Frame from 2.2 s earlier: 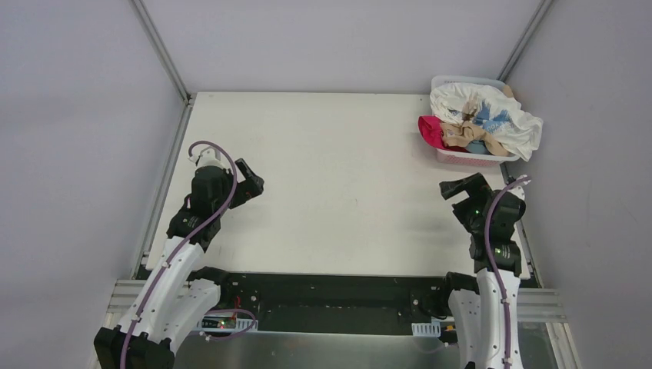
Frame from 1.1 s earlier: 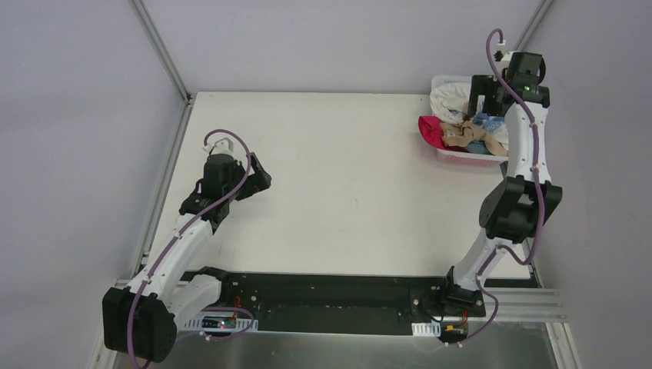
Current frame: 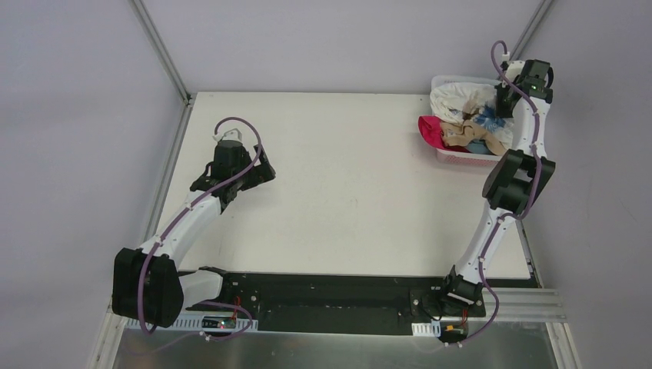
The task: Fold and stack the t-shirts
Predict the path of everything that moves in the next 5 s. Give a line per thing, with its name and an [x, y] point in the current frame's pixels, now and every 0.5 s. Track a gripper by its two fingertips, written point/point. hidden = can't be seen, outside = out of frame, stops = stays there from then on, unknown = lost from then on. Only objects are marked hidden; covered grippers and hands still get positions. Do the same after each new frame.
white printed t-shirt: [488, 118] [490, 102] [501, 66] [506, 53] [492, 79] [485, 114] [488, 126] [490, 126] [495, 124] [507, 117] [513, 107]
blue t-shirt: hidden hidden [472, 79] [486, 72] [453, 96] [447, 106] stops
robot's right gripper: [499, 116]/[500, 115] [522, 78]/[522, 78] [561, 9]/[561, 10] outside [538, 6]/[539, 6] [522, 85]/[542, 105] [456, 101]/[489, 111] [427, 143]/[457, 150] [446, 148]/[451, 149] [474, 112]/[474, 112] [567, 5]/[568, 5]

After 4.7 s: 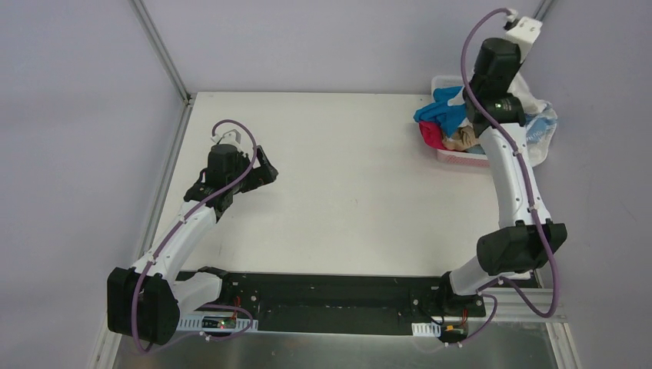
white printed t-shirt: [514, 110] [512, 105] [516, 99] [525, 136] [376, 118] [304, 105] [331, 180] [338, 181] stops
blue t-shirt: [449, 108] [451, 110] [454, 114] [468, 134] stops
robot's left gripper: [250, 180]/[276, 171] [248, 179]/[275, 170] [248, 180]/[274, 170] [248, 179]/[274, 170] [244, 178]/[270, 168] [232, 188]/[259, 175] [233, 200]/[259, 185] [232, 189]/[254, 171] [254, 172]/[266, 163] [264, 172]/[264, 172] [264, 172]/[264, 171]
robot's right gripper: [504, 69]/[504, 69] outside outside outside [391, 16]/[391, 16] [331, 37]/[331, 37] [399, 163]/[410, 169] [392, 164]/[420, 171] [373, 149]/[400, 149] [372, 144]/[394, 145] [380, 153]/[386, 154]

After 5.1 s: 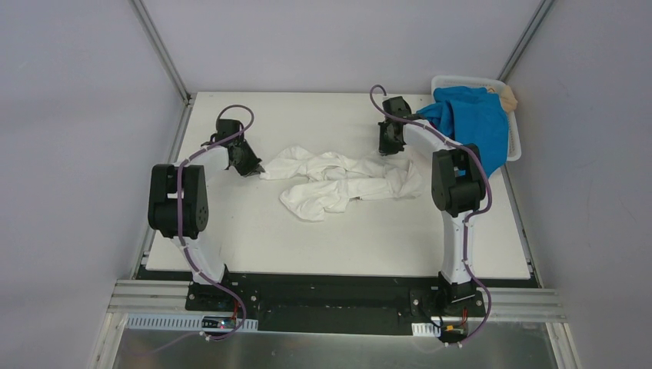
white printed t-shirt: [338, 181] [332, 172] [319, 157] [321, 161] [323, 178] [330, 195] [334, 206] [334, 206] [333, 204] [329, 198] [324, 187]
robot's left gripper: [263, 170]/[263, 169] [244, 140]/[245, 140] [192, 103]/[192, 102] [124, 79]/[125, 79] [60, 52]/[61, 52] [224, 53]/[228, 52] [238, 102]/[265, 98] [247, 143]/[274, 132] [254, 181]/[280, 171] [238, 164]/[262, 152] [234, 140]/[256, 127]
robot's right gripper: [384, 154]/[384, 154] [402, 130]/[402, 130] [438, 100]/[438, 100] [490, 102]/[490, 102] [509, 100]/[509, 100] [431, 98]/[431, 98] [395, 118]/[422, 124] [392, 146]/[418, 156] [386, 180]/[410, 192] [377, 168]/[401, 179] [372, 146]/[395, 156]

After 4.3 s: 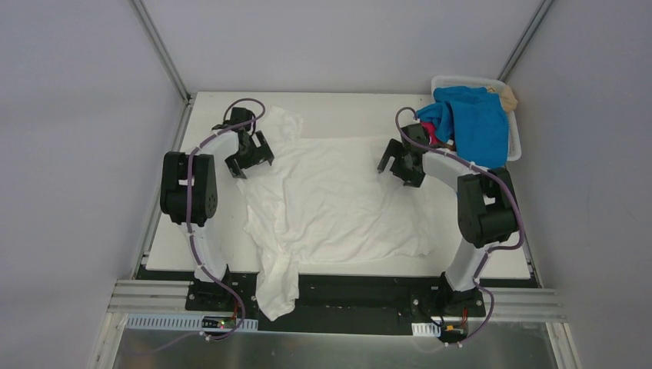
white printed t-shirt: [331, 203] [326, 192] [321, 181] [316, 170] stops
robot's left gripper: [245, 176]/[269, 164] [237, 148]/[259, 136] [234, 137]/[255, 123] [236, 149]/[262, 134] [249, 232]/[277, 219] [241, 240]/[266, 223] [243, 234]/[270, 218] [240, 267]/[263, 251] [250, 270]/[257, 264] [258, 254]/[258, 254] [256, 251]/[257, 250]
robot's right gripper: [380, 172]/[404, 183] [374, 158]/[398, 169] [373, 143]/[396, 153] [390, 142]/[415, 156] [387, 190]/[410, 205] [391, 197]/[413, 214] [398, 196]/[421, 214] [402, 198]/[425, 215] [405, 198]/[429, 215] [419, 206]/[441, 227] [419, 216]/[432, 228]

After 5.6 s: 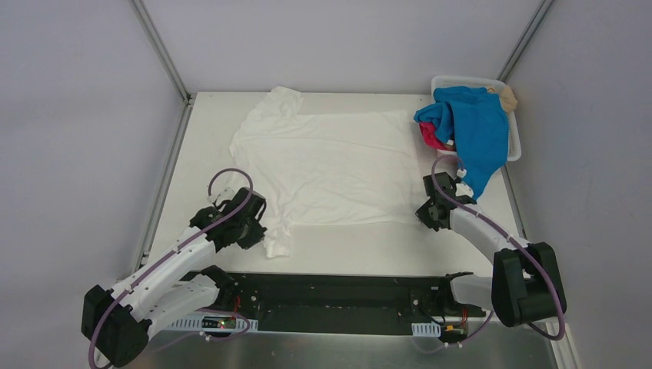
white printed t-shirt: [319, 171] [321, 166] [324, 158] [324, 153] [324, 150] [324, 150] [323, 153] [321, 168] [318, 187] stops
robot's left gripper: [260, 237]/[261, 236] [267, 196]/[268, 195] [249, 170]/[250, 170] [247, 148]/[247, 148] [252, 134]/[253, 133] [243, 131]/[270, 125] [246, 168]/[272, 155] [244, 198]/[267, 182] [234, 229]/[257, 208] [256, 203]/[280, 186] [262, 200]/[286, 185]
robot's right gripper: [423, 219]/[423, 219] [418, 193]/[418, 193] [420, 178]/[420, 178] [420, 169]/[420, 169] [416, 161]/[416, 161] [402, 151]/[419, 161] [382, 162]/[406, 175] [385, 177]/[407, 191] [385, 208]/[408, 224] [384, 197]/[406, 212] [386, 197]/[409, 212]

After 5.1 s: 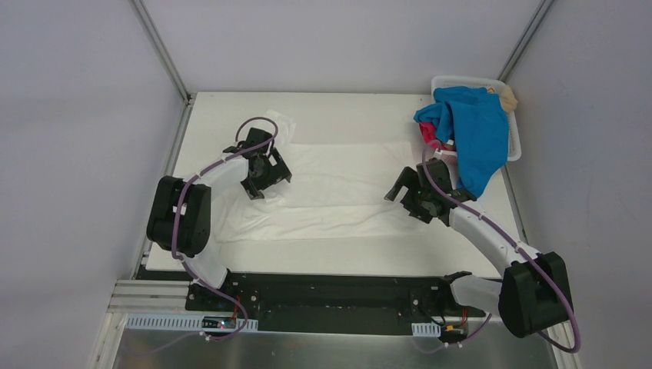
robot's left gripper: [264, 195]/[288, 180] [274, 160]/[299, 149] [258, 111]/[283, 101] [255, 111]/[276, 103] [263, 109]/[277, 102] [272, 110]/[275, 109] [274, 117]/[275, 117] [272, 119]/[272, 118] [271, 133]/[272, 133] stops
robot's right gripper: [387, 197]/[410, 212] [392, 192]/[416, 207] [391, 151]/[416, 166] [394, 142]/[417, 157] [394, 144]/[418, 158] [394, 145]/[417, 160] [395, 146]/[418, 161] [397, 130]/[418, 142] [400, 131]/[415, 139] [397, 137]/[412, 144] [404, 141]/[406, 142]

